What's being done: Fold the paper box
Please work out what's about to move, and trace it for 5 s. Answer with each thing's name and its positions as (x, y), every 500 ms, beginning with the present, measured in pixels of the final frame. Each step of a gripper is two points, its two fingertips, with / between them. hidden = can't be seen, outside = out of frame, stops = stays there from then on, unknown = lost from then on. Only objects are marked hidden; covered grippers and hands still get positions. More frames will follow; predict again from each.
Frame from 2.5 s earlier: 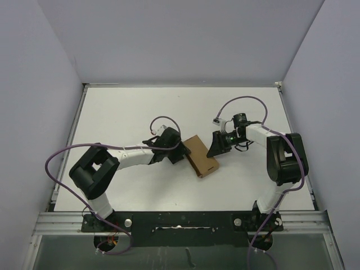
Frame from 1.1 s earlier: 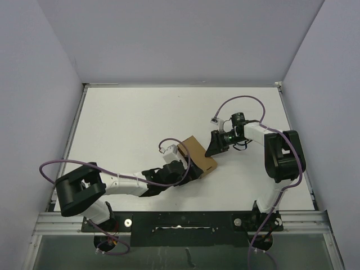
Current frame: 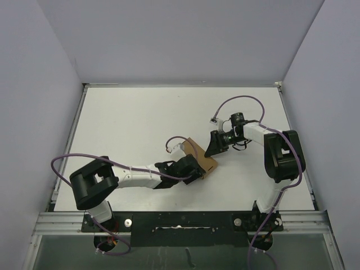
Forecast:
brown cardboard box: (198, 157) (198, 158) (198, 158) (197, 157) (197, 157) (196, 157) (194, 155) (193, 154) (193, 153) (199, 149) (205, 146)
robot's left gripper: (198, 175)/(204, 172) (170, 154)/(182, 148) (174, 155)/(183, 150) (180, 149)/(181, 148) (180, 151)/(185, 150) (189, 185)/(190, 185) (200, 178)/(201, 178) (196, 173)/(199, 173) (169, 167)/(185, 165) (171, 162)/(184, 157) (176, 155)/(181, 154)
robot's right gripper: (205, 156)/(207, 155) (205, 156)/(207, 155) (205, 156)/(207, 155) (205, 156)/(207, 156) (205, 156)/(207, 155) (205, 156)/(207, 155) (204, 155)/(205, 155) (202, 153)/(205, 152) (203, 154)/(206, 153) (209, 153)/(210, 154) (216, 155)/(217, 156)

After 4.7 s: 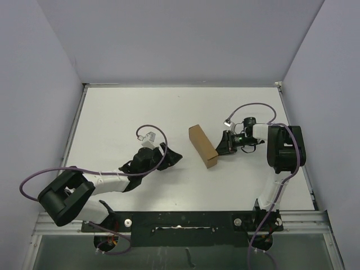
brown cardboard box: (204, 146) (206, 146) (208, 145) (211, 144) (212, 145) (221, 143) (240, 134) stops
robot's left gripper: (173, 159)/(181, 156) (179, 155)/(184, 153) (180, 157)/(185, 156) (178, 159)/(183, 158) (183, 149)/(184, 149) (210, 146)/(210, 145) (236, 136)/(237, 136) (187, 109)/(202, 116) (135, 105)/(152, 109) (134, 115)/(151, 118) (135, 117)/(152, 120)
robot's right gripper: (213, 154)/(214, 154) (224, 147)/(228, 147) (211, 147)/(214, 147) (225, 149)/(227, 149) (240, 138)/(241, 138) (246, 134)/(247, 134) (251, 132)/(252, 131) (255, 120)/(271, 102) (259, 106)/(279, 92) (261, 102)/(282, 95) (261, 103)/(282, 95)

